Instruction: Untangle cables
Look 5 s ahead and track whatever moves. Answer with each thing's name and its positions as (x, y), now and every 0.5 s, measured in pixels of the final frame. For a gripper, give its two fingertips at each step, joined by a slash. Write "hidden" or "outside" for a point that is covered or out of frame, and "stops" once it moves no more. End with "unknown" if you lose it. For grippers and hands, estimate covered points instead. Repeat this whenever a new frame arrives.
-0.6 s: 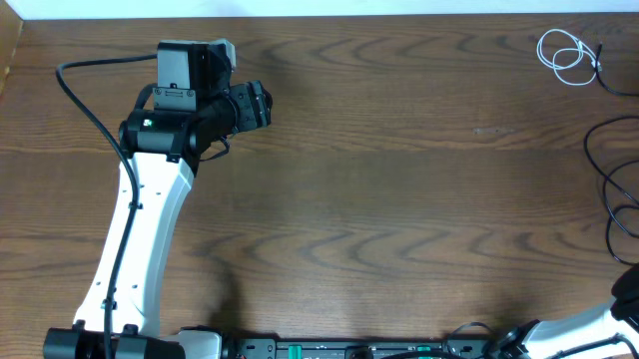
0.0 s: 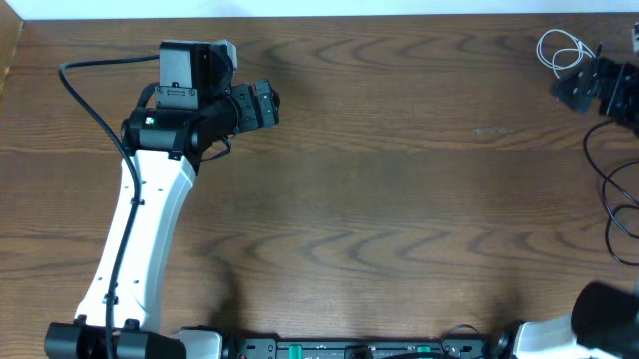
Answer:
robot's left gripper: (229, 109)/(276, 99) (229, 109)/(276, 99) (229, 109)/(276, 99) (229, 109)/(276, 100) (230, 110)/(276, 100) (229, 110)/(276, 100) (229, 112)/(276, 102) (198, 129)/(248, 119) (173, 188)/(225, 182) (170, 208)/(221, 200) (169, 208)/(221, 200)
robot's right gripper: (551, 89)/(598, 105) (533, 108)/(583, 132) (503, 60)/(568, 61) (508, 163)/(571, 168) (493, 196)/(547, 202) stops

